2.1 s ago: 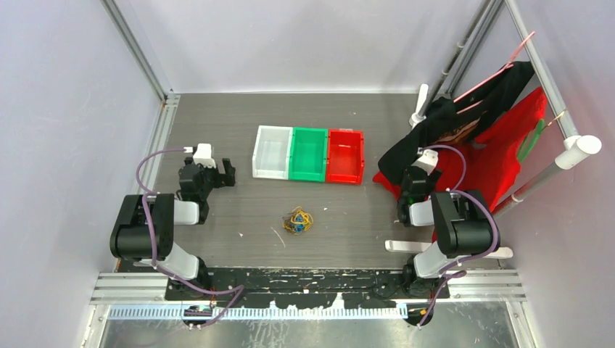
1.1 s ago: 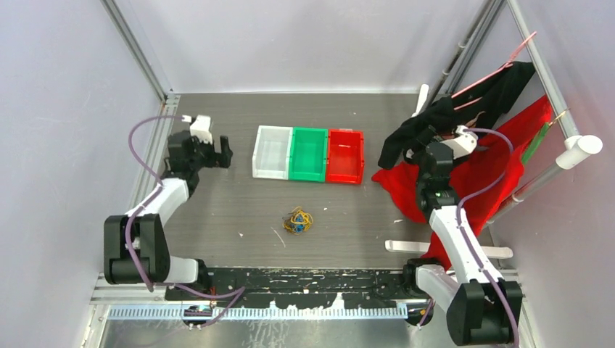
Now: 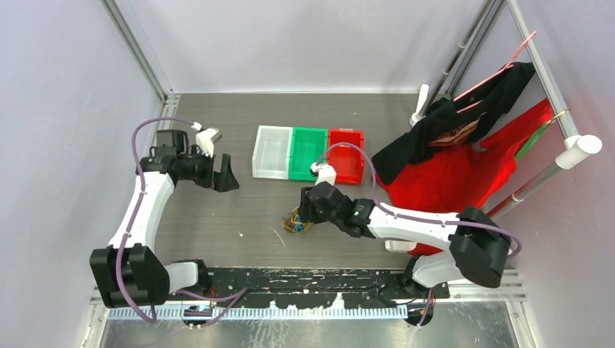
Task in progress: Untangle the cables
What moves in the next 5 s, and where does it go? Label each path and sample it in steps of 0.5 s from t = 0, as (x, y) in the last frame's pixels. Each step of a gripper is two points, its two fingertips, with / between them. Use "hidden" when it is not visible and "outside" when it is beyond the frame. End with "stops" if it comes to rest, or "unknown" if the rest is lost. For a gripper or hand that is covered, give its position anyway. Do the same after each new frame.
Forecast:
yellow cable: (300, 219) (298, 217) (287, 213) (265, 214) (260, 209) (266, 204) (275, 202) (280, 198) (272, 199) (267, 203) (260, 202)
blue cable: (299, 224) (297, 222) (285, 218) (264, 219) (260, 215) (265, 210) (268, 206) (273, 204) (267, 207) (262, 210) (257, 210)
brown cable: (293, 222) (291, 220) (280, 215) (259, 217) (253, 213) (255, 210) (250, 210) (253, 216) (263, 221) (263, 224) (258, 226)
robot's left gripper: (217, 178)/(238, 185) (222, 182)/(240, 190) (234, 182)/(247, 190) (249, 199)/(256, 207) (255, 203)/(255, 204) (248, 202)/(248, 203) (225, 208)/(225, 209) (219, 195)/(234, 212) (240, 183)/(252, 200) (254, 190)/(255, 192) (250, 188)/(250, 188)
robot's right gripper: (299, 211)/(312, 209) (301, 214)/(302, 214) (284, 208)/(284, 207) (262, 207)/(263, 207) (258, 197)/(258, 197) (275, 195)/(275, 195) (292, 189)/(292, 189) (289, 186)/(289, 186) (267, 185)/(267, 185) (257, 187)/(258, 187) (255, 185)/(262, 183)

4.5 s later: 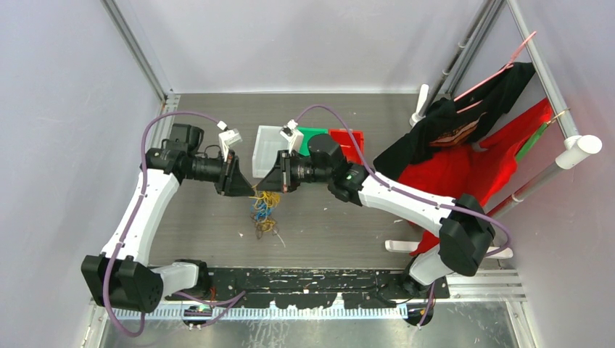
yellow cable: (267, 203) (261, 202) (254, 202) (251, 205) (250, 208) (249, 210) (248, 208) stops
blue cable: (262, 210) (258, 210) (253, 210) (248, 215) (244, 220) (241, 223) (241, 221) (243, 218) stops
brown cable: (263, 224) (259, 226) (254, 227) (250, 233) (246, 239) (244, 242) (245, 237) (247, 233) stops
robot's left gripper: (253, 190)/(255, 192) (251, 188)/(251, 189) (245, 182)/(246, 182) (243, 176)/(243, 176) (240, 177)/(240, 178) (237, 187)/(237, 188) stops
robot's right gripper: (258, 188)/(258, 188) (255, 185)/(262, 183) (253, 196)/(266, 190) (245, 193)/(256, 188) (258, 185)/(258, 185) (255, 198)/(271, 187) (252, 202)/(264, 192) (247, 202)/(259, 189) (247, 202)/(258, 191) (239, 201)/(250, 189) (243, 194)/(243, 194)

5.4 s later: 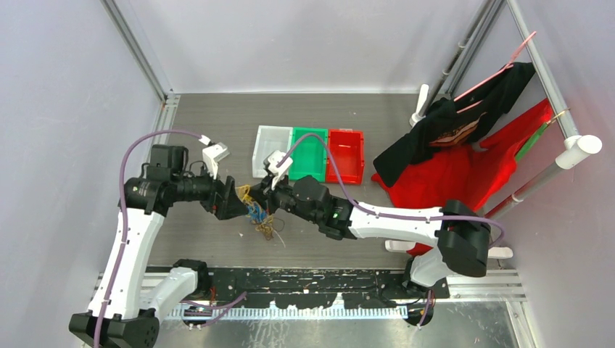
yellow cable: (252, 203) (249, 203) (250, 208) (254, 203) (256, 198) (226, 200) (235, 189) (220, 194) (247, 197) (242, 198) (246, 192)
blue cable: (257, 212) (247, 217) (243, 214) (246, 208) (246, 202) (214, 203) (233, 204) (219, 210) (249, 215) (239, 212) (252, 216)
brown cable: (269, 225) (254, 234) (236, 231) (243, 229) (251, 225) (205, 215) (248, 217) (219, 230) (262, 226) (249, 231) (270, 230)
robot's left gripper: (234, 196)/(248, 209) (246, 196)/(249, 199) (239, 196)/(239, 197) (225, 190)/(225, 190) (213, 186)/(213, 186) (211, 174)/(211, 175) (214, 173)/(215, 174) (221, 174)/(222, 174) (228, 176)/(229, 177) (237, 179)/(238, 180) (233, 165)/(233, 166)
robot's right gripper: (247, 190)/(247, 190) (242, 191)/(242, 191) (257, 196)/(258, 196) (268, 181)/(268, 181) (266, 178)/(266, 178) (260, 187)/(269, 181) (246, 198)/(262, 184) (239, 192)/(256, 177) (232, 188)/(251, 175) (226, 177)/(245, 165) (235, 192)/(253, 182)

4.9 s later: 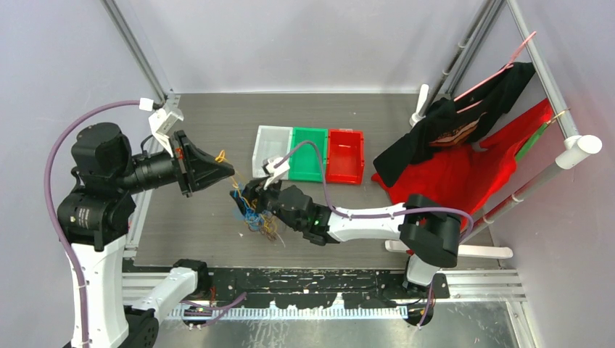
yellow cable: (247, 193) (238, 178) (228, 166) (224, 166) (216, 178) (209, 191) (210, 195) (230, 206) (245, 214) stops
blue cable: (251, 215) (266, 224) (273, 220) (270, 221) (254, 225) (238, 230) (238, 227) (253, 222) (263, 223) (262, 233) (262, 229)
brown cable: (268, 228) (281, 247) (283, 227) (278, 222) (266, 220) (254, 219) (255, 216) (263, 209) (268, 207) (263, 212) (260, 206)
robot's left gripper: (234, 167)/(234, 167) (204, 126)/(204, 126) (163, 84)/(164, 85) (177, 95)/(178, 95) (203, 122)/(204, 123) (190, 126)/(191, 126) (187, 137)/(188, 137) (198, 190)/(218, 205) (229, 184)/(243, 207) (245, 191)/(251, 208) (254, 195)/(256, 203)
robot's right gripper: (232, 191)/(250, 180) (256, 203)/(275, 194) (260, 200)/(278, 192) (267, 205)/(287, 196) (255, 206)/(271, 191) (258, 227)/(272, 218) (261, 215)/(261, 215) (276, 183)/(276, 183) (266, 189)/(266, 189) (253, 182)/(253, 182) (248, 182)/(248, 182)

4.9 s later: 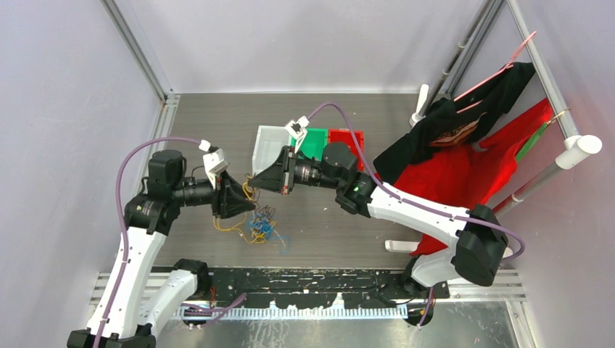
yellow cable: (247, 217) (246, 218) (240, 213) (230, 204) (232, 201) (234, 201) (238, 205) (250, 217) (252, 220) (246, 218) (246, 218)
blue cable: (262, 229) (261, 231) (244, 231) (238, 227) (243, 224) (246, 226) (251, 226) (268, 223) (269, 225) (259, 224) (263, 222)
brown cable: (260, 206) (260, 206) (248, 207) (241, 195) (247, 190) (250, 191) (258, 188) (279, 178) (272, 181) (247, 165) (252, 171)
robot's left gripper: (253, 195)/(256, 205) (249, 197)/(250, 197) (239, 190)/(239, 190) (230, 186)/(230, 186) (236, 179)/(236, 179) (237, 180)/(237, 181) (236, 181)/(236, 182) (220, 192)/(232, 202) (235, 177)/(250, 198) (255, 183)/(263, 198) (265, 187)/(266, 188)
robot's right gripper: (248, 182)/(249, 182) (256, 178)/(256, 178) (276, 180)/(278, 179) (289, 180)/(294, 176) (252, 199)/(264, 188) (233, 182)/(241, 177) (238, 175)/(238, 175) (275, 139)/(275, 139) (261, 146)/(261, 146) (233, 121)/(233, 121) (224, 122)/(224, 121)

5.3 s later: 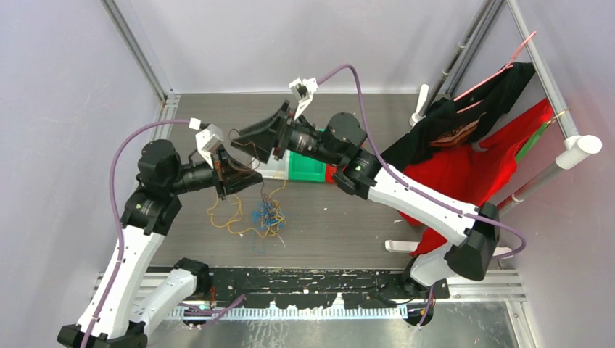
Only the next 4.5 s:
blue cable: (266, 220) (256, 221) (265, 219) (262, 229) (257, 237) stops
brown cable: (256, 176) (246, 185) (241, 173) (222, 154) (208, 140) (222, 148) (234, 153) (254, 152) (266, 142) (268, 147)
robot's left gripper: (262, 176)/(262, 176) (254, 170)/(254, 171) (252, 161)/(252, 162) (236, 142)/(237, 142) (217, 117)/(218, 118) (233, 129)/(233, 130) (241, 136)/(241, 136) (257, 131)/(257, 132) (272, 122)/(273, 122) (272, 130)/(273, 130)
robot's right gripper: (231, 142)/(239, 132) (264, 184)/(271, 163) (238, 198)/(242, 184) (246, 198)/(250, 191) (256, 202)/(266, 192) (251, 175)/(262, 163) (255, 168)/(267, 156) (281, 161)/(296, 153) (304, 169)/(320, 162) (316, 183)/(330, 179)

